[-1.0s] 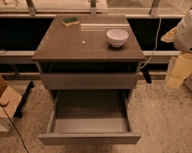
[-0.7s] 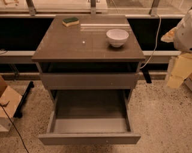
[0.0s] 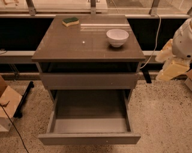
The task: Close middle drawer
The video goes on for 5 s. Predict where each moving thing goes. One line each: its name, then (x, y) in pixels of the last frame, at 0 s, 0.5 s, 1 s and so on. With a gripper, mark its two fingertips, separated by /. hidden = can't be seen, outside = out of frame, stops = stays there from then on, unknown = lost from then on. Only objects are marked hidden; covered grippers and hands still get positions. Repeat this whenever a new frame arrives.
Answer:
gray drawer: (90, 114) (90, 114) (90, 114) (90, 114) (90, 114) (90, 114) (90, 114) (90, 114) (90, 114) (90, 113) (90, 110)
robot gripper: (156, 59)/(157, 79) (148, 78)/(150, 87) (139, 95)/(140, 102) (138, 98)/(139, 104) (131, 105)/(133, 110) (127, 118)/(128, 122) (124, 129)/(125, 132) (122, 136)/(123, 139) (121, 138)/(121, 141) (118, 139)/(119, 142) (117, 140)/(118, 143)

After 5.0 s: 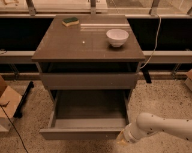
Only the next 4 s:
gray drawer: (90, 110) (90, 106) (90, 100) (90, 97) (90, 96) (91, 92) (91, 90) (91, 88) (91, 86)
robot gripper: (117, 140)/(118, 143) (115, 134)/(116, 137) (115, 130)/(116, 132) (114, 126)/(115, 128) (112, 119)/(113, 121) (112, 116)/(112, 118) (112, 110)/(112, 112) (112, 106)/(111, 115) (113, 101)/(111, 118)

